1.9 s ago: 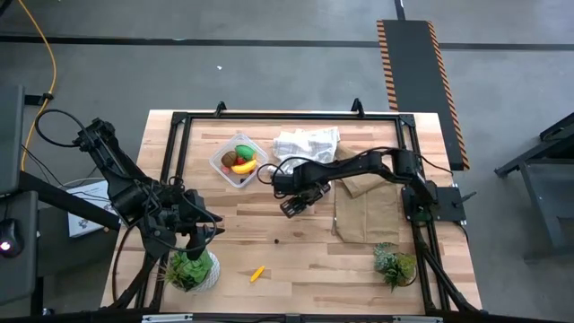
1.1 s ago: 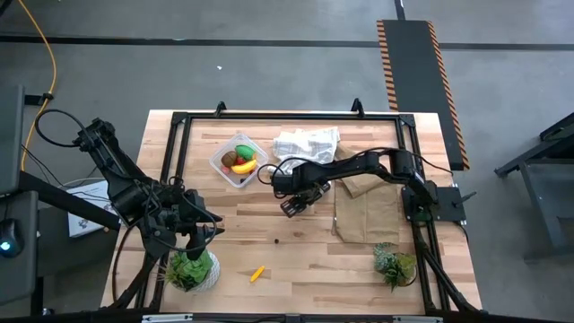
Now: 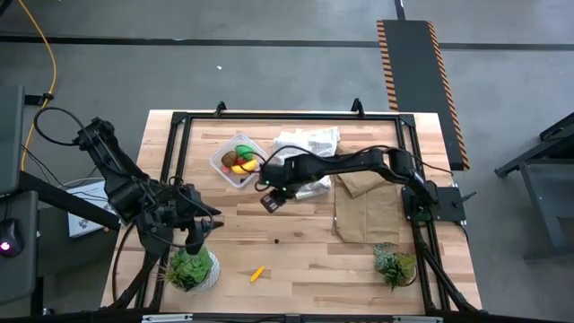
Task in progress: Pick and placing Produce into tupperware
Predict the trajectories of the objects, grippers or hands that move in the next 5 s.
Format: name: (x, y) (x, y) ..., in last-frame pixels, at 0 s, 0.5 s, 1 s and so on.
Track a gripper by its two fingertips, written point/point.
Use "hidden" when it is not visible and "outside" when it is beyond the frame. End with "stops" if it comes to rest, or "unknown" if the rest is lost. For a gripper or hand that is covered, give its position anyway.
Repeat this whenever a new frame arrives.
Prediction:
robot's left gripper: (222, 214)/(224, 223) (212, 187)/(214, 198) (211, 172)/(213, 184) (198, 162)/(199, 175) (200, 158)/(202, 171) (206, 160)/(209, 173) (227, 147)/(231, 160) (238, 148)/(240, 160) (240, 144)/(243, 156) stops
robot's right gripper: (278, 201)/(282, 198) (252, 200)/(255, 197) (227, 203)/(228, 201) (215, 190)/(215, 188) (216, 178)/(215, 176) (236, 164)/(235, 161) (241, 165)/(240, 162) (242, 157)/(242, 154) (242, 155)/(242, 153) (242, 152)/(242, 149) (241, 150)/(242, 148)

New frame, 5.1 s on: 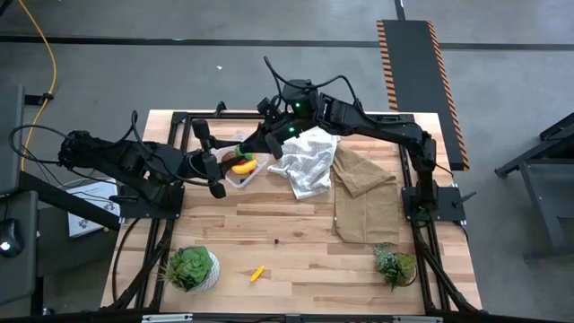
robot's left gripper: (242, 143)/(245, 155) (246, 145)/(249, 158) (247, 146)/(249, 158) (247, 147)/(249, 156) (247, 148)/(249, 156) (243, 148)/(245, 156) (236, 142)/(237, 150) (234, 142)/(235, 148) (240, 147)/(241, 153) (244, 154)/(245, 159) (239, 161)/(242, 166)
robot's right gripper: (242, 151)/(242, 148) (241, 152)/(242, 149) (241, 153)/(241, 151) (241, 153)/(241, 151) (241, 154)/(242, 148) (248, 154)/(249, 149) (295, 167)/(299, 159) (306, 159)/(310, 149) (317, 181)/(323, 173) (320, 190)/(325, 184) (320, 190)/(325, 184)

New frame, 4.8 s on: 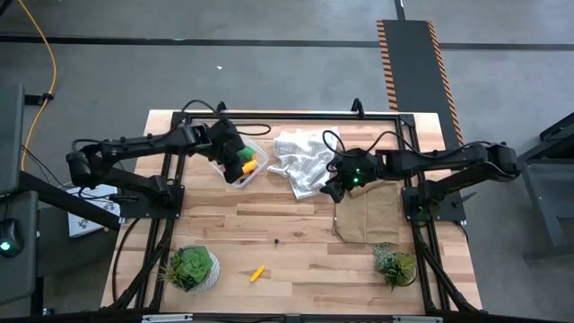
robot's left gripper: (241, 160)/(242, 165) (239, 161)/(242, 166) (242, 160)/(246, 167) (238, 163)/(240, 168) (239, 196)/(240, 201) (234, 224)/(235, 229) (230, 227)/(231, 232) (230, 209)/(232, 214) stops
robot's right gripper: (320, 190)/(325, 184) (320, 190)/(325, 184) (320, 191)/(325, 185) (310, 179)/(312, 173) (308, 196)/(310, 189) (294, 220)/(297, 211) (304, 217)/(310, 208) (298, 241)/(303, 231) (295, 246)/(300, 236) (293, 247)/(298, 238) (280, 253)/(285, 243)

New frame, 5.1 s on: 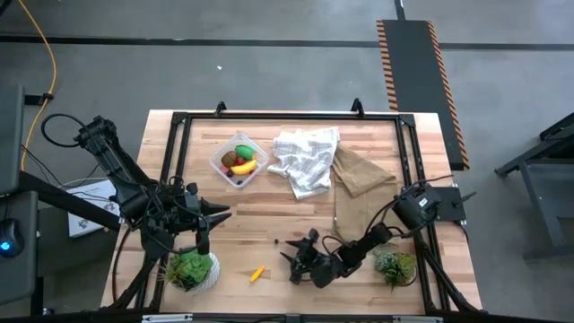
small dark berry: (276, 240) (276, 240) (276, 240) (276, 240) (276, 240) (276, 240) (273, 239) (266, 226) (262, 203) (270, 170) (266, 147)
robot's right gripper: (280, 252)/(285, 243) (279, 248)/(283, 239) (277, 249)/(281, 239) (274, 247)/(278, 237) (273, 246)/(276, 238) (274, 244)/(276, 240) (273, 243)/(275, 240) (265, 234)/(267, 231) (257, 205)/(259, 202) (273, 169)/(274, 167) (274, 138)/(276, 136)

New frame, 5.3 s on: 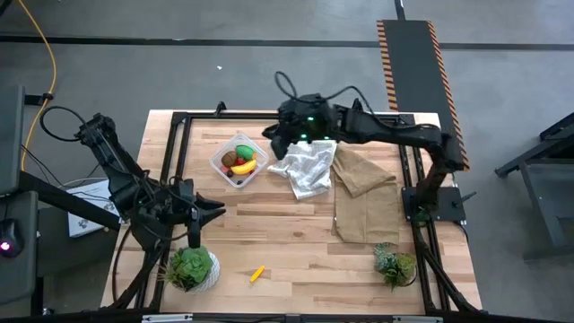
small dark berry: (264, 134) hidden hidden hidden hidden hidden (248, 174) (248, 174) (248, 174) hidden hidden
robot's left gripper: (225, 206)/(226, 210) (220, 195)/(221, 200) (220, 196)/(221, 200) (220, 196)/(221, 200) (220, 196)/(221, 200) (220, 199)/(221, 203) (217, 215)/(216, 220) (217, 215)/(217, 220) (242, 236)/(243, 241) (243, 253)/(245, 257) (239, 237)/(242, 241)
robot's right gripper: (264, 134)/(266, 131) (253, 152)/(254, 150) (253, 161)/(255, 158) (255, 157)/(257, 155) (254, 157)/(256, 153) (237, 168)/(237, 164) (279, 191)/(279, 186) (319, 206)/(319, 200) (327, 217)/(328, 211) (331, 219)/(331, 213) (337, 214)/(337, 208)

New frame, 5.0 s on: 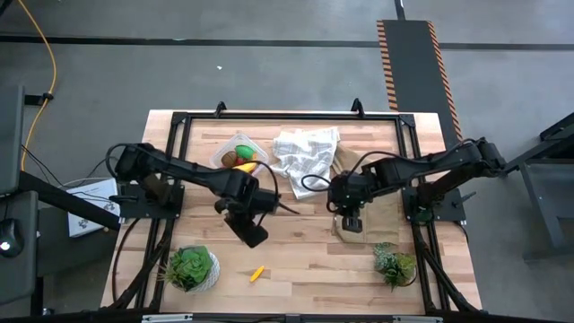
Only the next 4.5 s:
robot's left gripper: (239, 237)/(242, 241) (250, 242)/(254, 244) (256, 255)/(260, 257) (258, 258)/(263, 260) (256, 264)/(262, 266) (257, 268)/(266, 270) (257, 269)/(266, 271) (257, 270)/(266, 273) (254, 271)/(263, 274) (254, 271)/(262, 275)

